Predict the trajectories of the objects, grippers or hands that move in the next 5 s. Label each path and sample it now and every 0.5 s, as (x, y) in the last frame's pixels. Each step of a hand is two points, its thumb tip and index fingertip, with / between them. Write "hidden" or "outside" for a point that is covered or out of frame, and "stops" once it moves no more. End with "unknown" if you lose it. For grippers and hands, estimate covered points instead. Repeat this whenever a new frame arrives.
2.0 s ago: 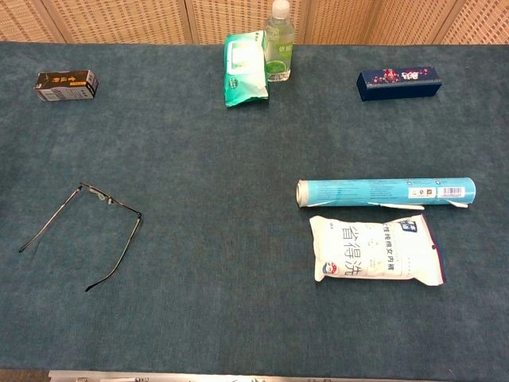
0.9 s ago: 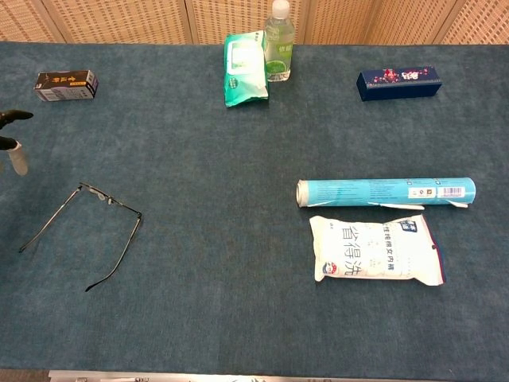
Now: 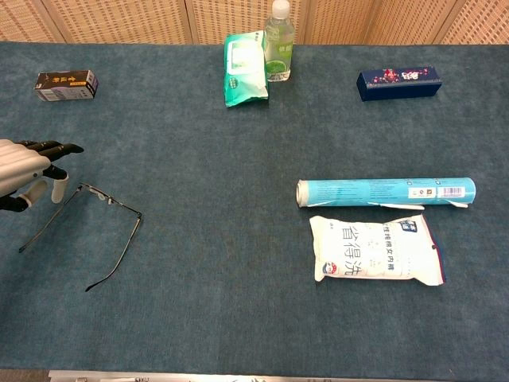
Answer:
thin metal-framed eyeglasses: (90, 223) (90, 223) (90, 223) (90, 223) (90, 222) (90, 220) (93, 209) (106, 187) (109, 179) (113, 173) (115, 169)
silver five-fingered robot hand: (44, 184)/(56, 200) (62, 188)/(74, 205) (70, 185)/(81, 201) (70, 183)/(81, 199) (77, 183)/(86, 199) (82, 183)/(91, 198) (90, 181)/(100, 193) (100, 178)/(111, 190) (101, 172)/(114, 183) (71, 154)/(89, 164) (28, 146)/(56, 138)

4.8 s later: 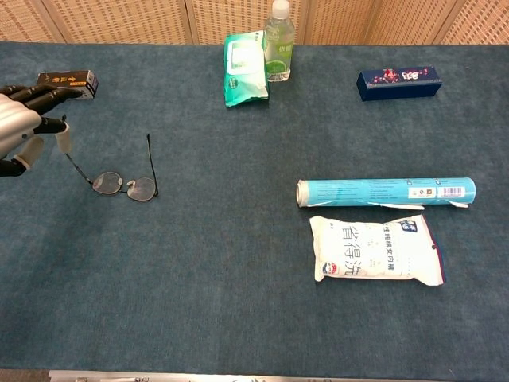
thin metal-framed eyeglasses: (115, 169) (115, 169) (115, 169) (115, 169) (115, 169) (115, 169) (116, 168) (117, 169) (119, 172) (121, 178) (122, 183)
silver five-fingered robot hand: (40, 141)/(65, 150) (10, 154)/(42, 120) (33, 165)/(68, 102) (64, 155)/(98, 88) (47, 132)/(79, 67) (49, 126)/(81, 68) (61, 127)/(97, 72) (67, 129)/(102, 77) (76, 142)/(113, 91) (85, 159)/(123, 108) (94, 171)/(133, 121)

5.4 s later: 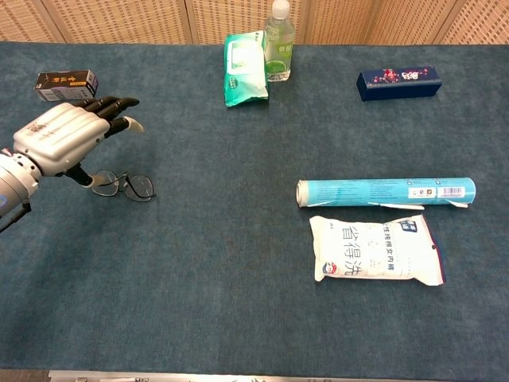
thin metal-framed eyeglasses: (122, 186) (121, 190) (119, 193) (122, 185) (125, 178) (127, 176) (127, 175) (127, 175) (127, 177) stops
silver five-fingered robot hand: (103, 178)/(142, 131) (109, 183)/(146, 137) (113, 187)/(150, 142) (112, 178)/(150, 131) (112, 173)/(149, 124) (112, 170)/(148, 121) (116, 163)/(149, 118) (128, 166)/(159, 122) (135, 175)/(164, 132) (138, 182)/(166, 141) (117, 157)/(145, 109)

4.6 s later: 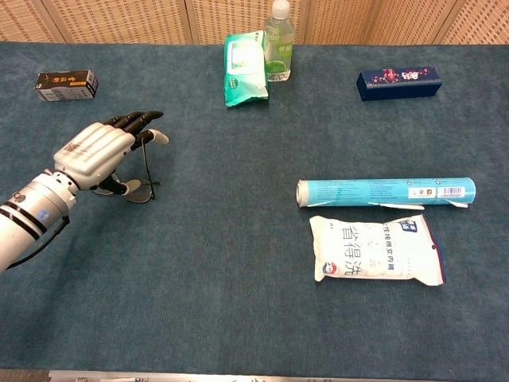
silver five-fingered robot hand: (138, 183)/(166, 142) (112, 150)/(140, 100) (108, 138)/(138, 76) (130, 151)/(165, 88) (135, 166)/(169, 104) (147, 170)/(180, 109) (164, 163)/(197, 103) (162, 154)/(192, 96) (147, 148)/(174, 90) (129, 141)/(152, 85) (116, 142)/(134, 88)

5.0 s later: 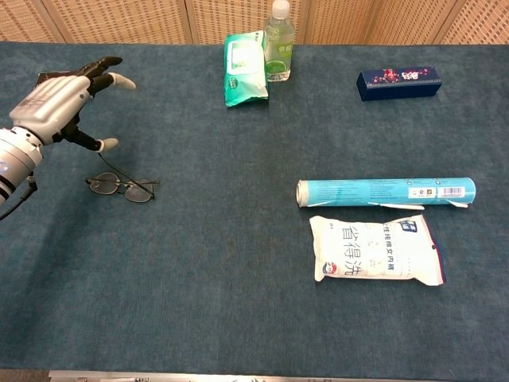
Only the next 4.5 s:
silver five-fingered robot hand: (116, 142)/(134, 88) (120, 154)/(137, 103) (122, 162)/(139, 112) (125, 168)/(141, 119) (126, 169)/(143, 120) (117, 158)/(133, 106) (106, 161)/(120, 110) (106, 170)/(119, 121) (102, 165)/(116, 113) (31, 151)/(52, 89)

